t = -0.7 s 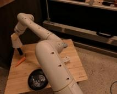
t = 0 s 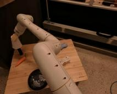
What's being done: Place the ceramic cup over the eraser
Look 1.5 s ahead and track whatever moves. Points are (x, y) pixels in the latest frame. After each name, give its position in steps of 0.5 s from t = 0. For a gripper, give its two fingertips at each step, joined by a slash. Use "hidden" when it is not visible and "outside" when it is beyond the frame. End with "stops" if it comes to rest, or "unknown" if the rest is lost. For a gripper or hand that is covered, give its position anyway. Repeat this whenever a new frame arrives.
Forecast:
white ceramic cup: (16, 42) (16, 43) (17, 44) (17, 45)
robot's right gripper: (15, 38)/(15, 38) (13, 40)/(16, 37) (12, 43)/(18, 36) (11, 43)/(17, 37)

